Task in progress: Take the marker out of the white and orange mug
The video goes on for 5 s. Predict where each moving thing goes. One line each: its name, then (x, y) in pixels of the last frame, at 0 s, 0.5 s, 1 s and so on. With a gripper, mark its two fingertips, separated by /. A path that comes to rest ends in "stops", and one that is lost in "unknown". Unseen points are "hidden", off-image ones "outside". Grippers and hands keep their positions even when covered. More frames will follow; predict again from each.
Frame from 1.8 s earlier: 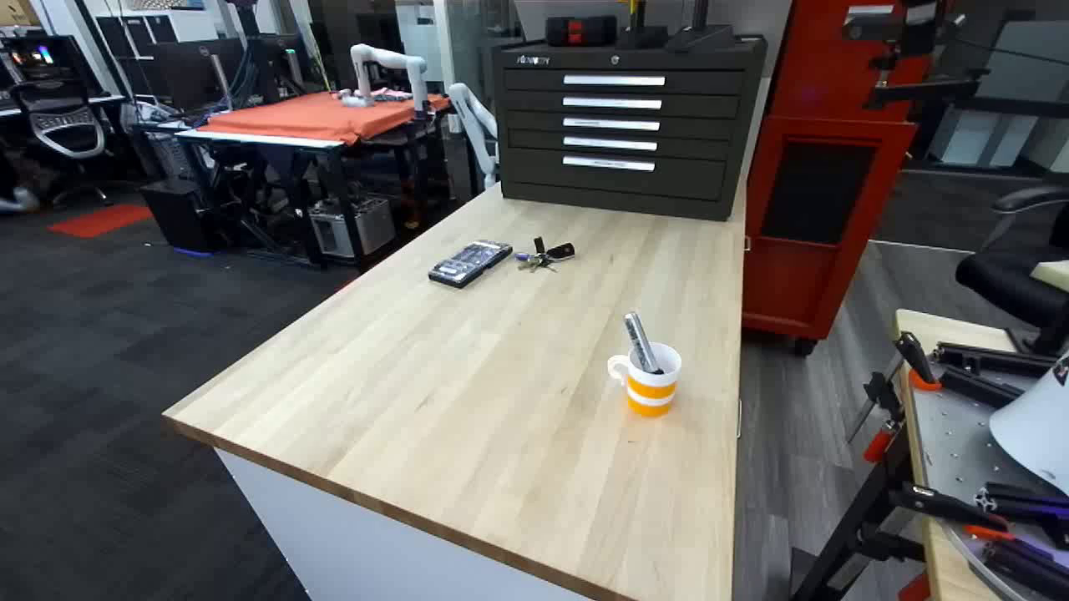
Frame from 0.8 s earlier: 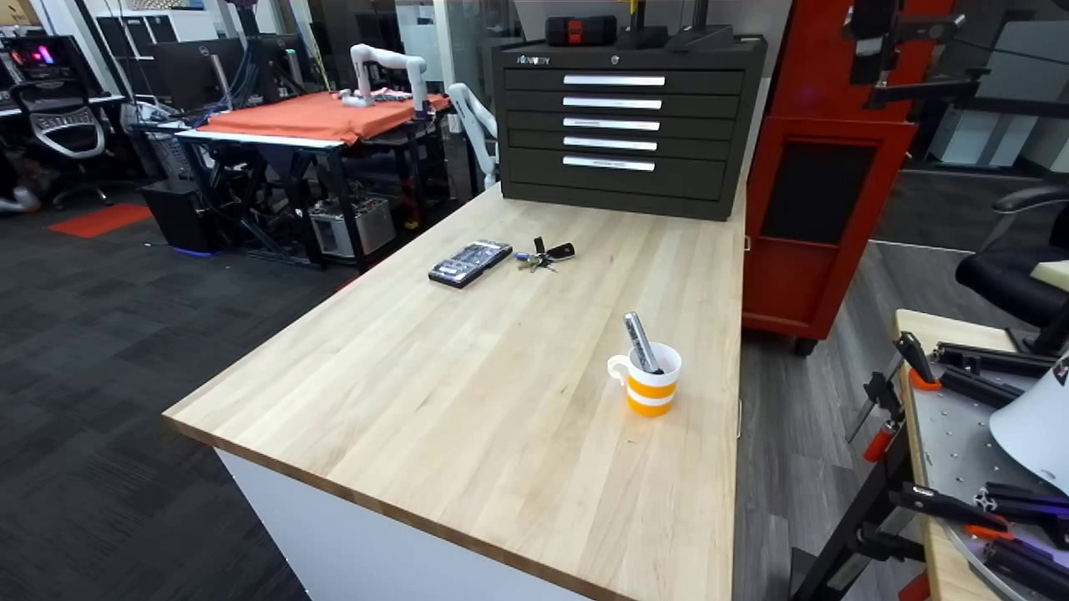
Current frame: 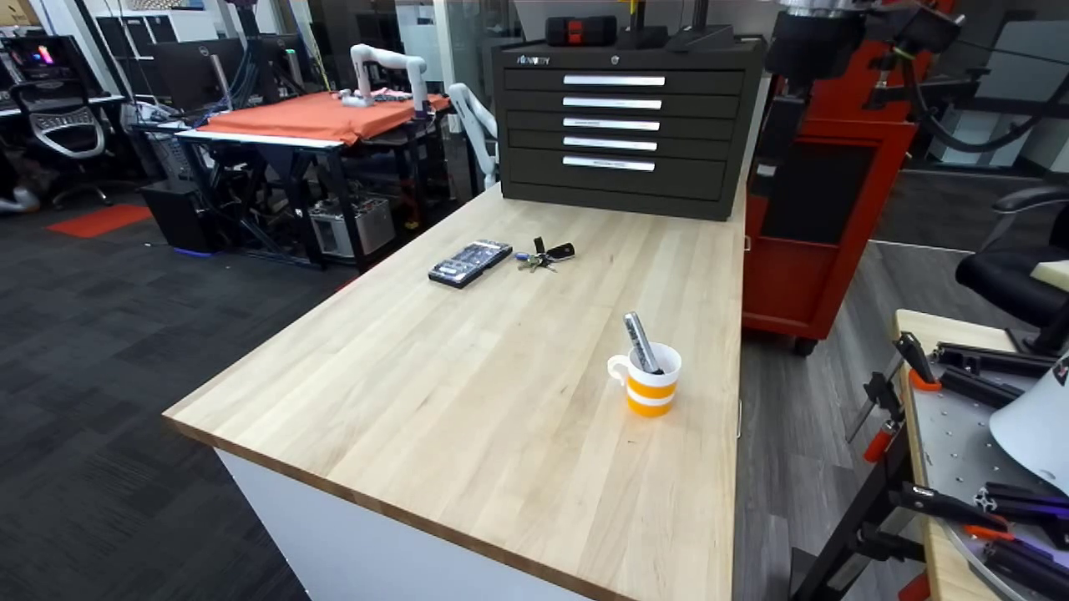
black robot gripper: (758, 195)/(768, 174) (750, 209)/(758, 186) (724, 236)/(733, 211) (686, 266)/(700, 239) (648, 282)/(664, 254) (625, 300)/(642, 274) (620, 317)/(636, 290) (628, 325)/(642, 297) (631, 331)/(643, 303) (631, 337)/(641, 308) (631, 342)/(640, 314)

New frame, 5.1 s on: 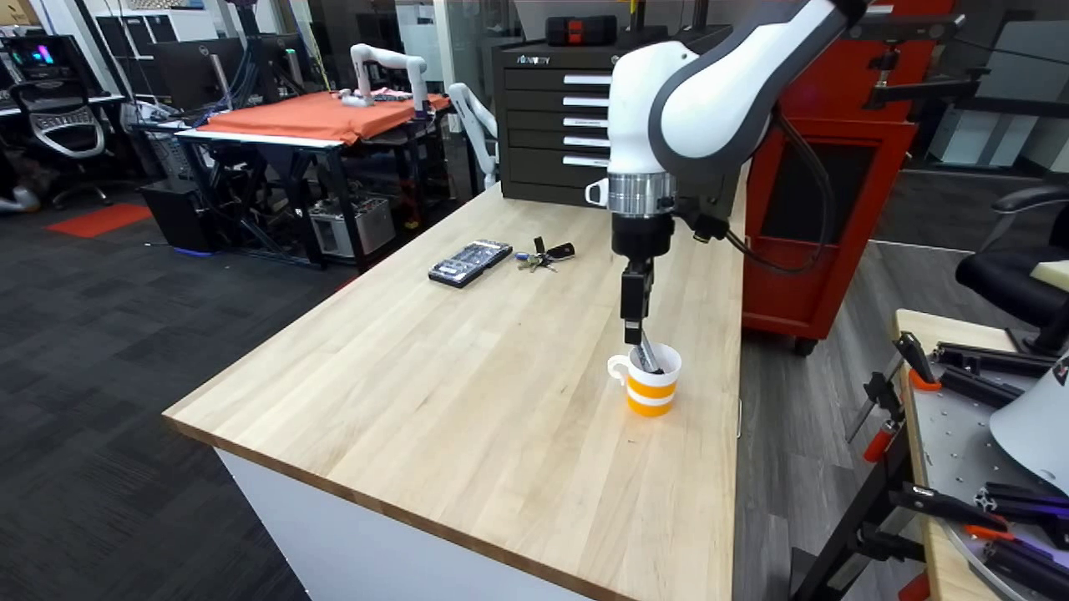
gray marker with black cap: (648, 356) (648, 356) (648, 356) (648, 356) (649, 355) (652, 353) (657, 346) (658, 307) (651, 267) (651, 250) (660, 277)
black robot gripper: (631, 344)/(640, 316) (628, 340)/(637, 313) (624, 337)/(634, 310) (624, 338)/(634, 313) (624, 341)/(634, 319) (623, 334)/(630, 319) (625, 327)/(632, 314) (627, 287)/(633, 274) (620, 246)/(627, 235) (621, 230)/(628, 220) (630, 260)/(635, 250)

